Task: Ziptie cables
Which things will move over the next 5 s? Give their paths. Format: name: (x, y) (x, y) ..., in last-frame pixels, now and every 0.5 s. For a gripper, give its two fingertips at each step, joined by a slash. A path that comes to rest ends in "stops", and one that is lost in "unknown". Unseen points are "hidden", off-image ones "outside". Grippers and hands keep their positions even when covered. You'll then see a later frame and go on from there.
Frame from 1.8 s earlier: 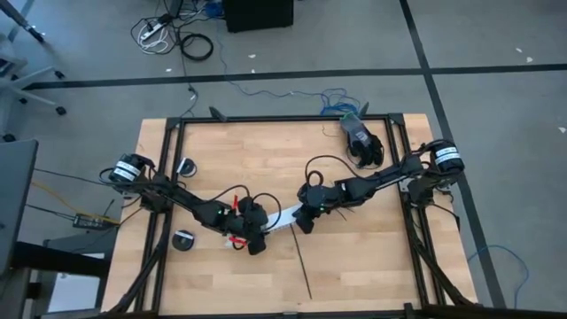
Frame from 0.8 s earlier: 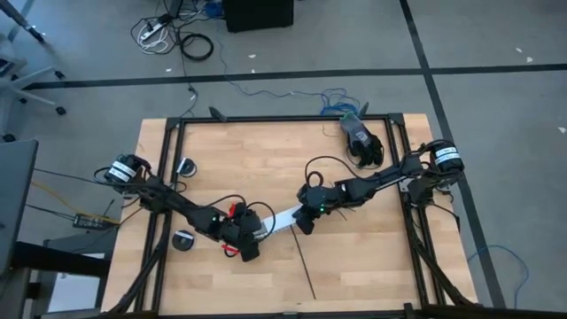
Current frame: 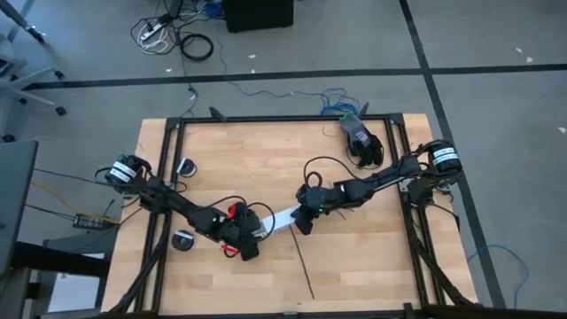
robot's right gripper: (295, 217)/(295, 217) (292, 220)/(292, 220) (285, 228)/(285, 228) (284, 229)/(284, 229) (284, 227)/(284, 227) (283, 227)/(283, 227) (282, 227)/(282, 227) stops

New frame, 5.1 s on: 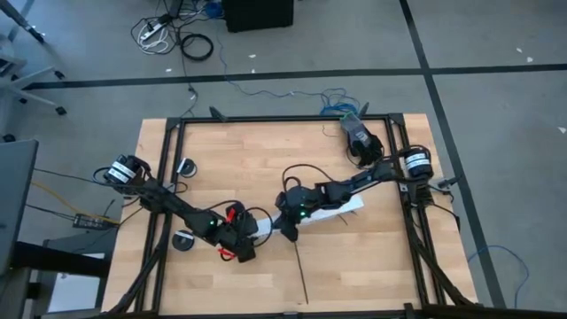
white slotted cable duct: (298, 218) (297, 218) (296, 219) (297, 220) (299, 222) (299, 222) (296, 222) (291, 223) stops
robot's left gripper: (256, 224)/(259, 236) (253, 223)/(257, 239) (243, 224)/(247, 241) (243, 224)/(247, 240) (243, 223)/(247, 239) (243, 223)/(247, 239) (244, 224)/(247, 239) (245, 226)/(248, 238) (245, 226)/(247, 239) (236, 228)/(239, 245) (235, 228)/(238, 245)

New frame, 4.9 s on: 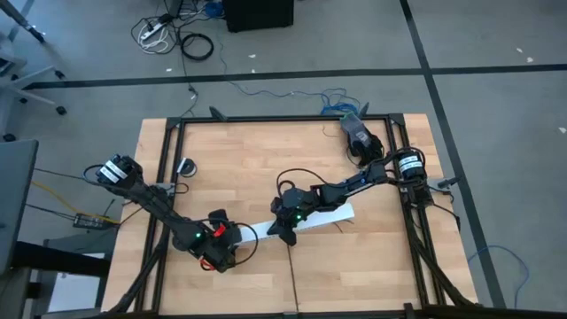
robot's right gripper: (269, 236)/(269, 236) (273, 228)/(273, 228) (279, 229)/(279, 229) (278, 228)/(278, 228) (276, 229)/(276, 229) stops

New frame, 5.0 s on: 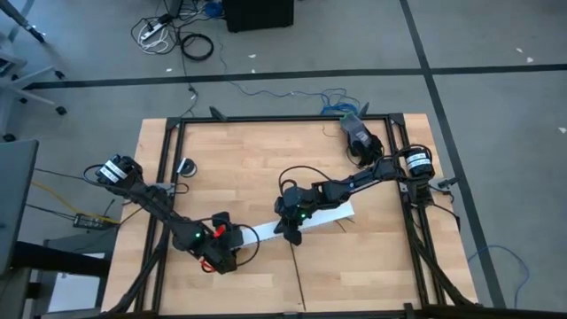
robot's right gripper: (278, 233)/(278, 233) (277, 234)/(277, 234) (273, 238)/(273, 238) (268, 236)/(268, 236) (270, 237)/(270, 237) (265, 237)/(265, 237) (271, 228)/(271, 228) (280, 233)/(280, 233) (278, 234)/(278, 234) (271, 236)/(271, 236) (271, 235)/(271, 235)

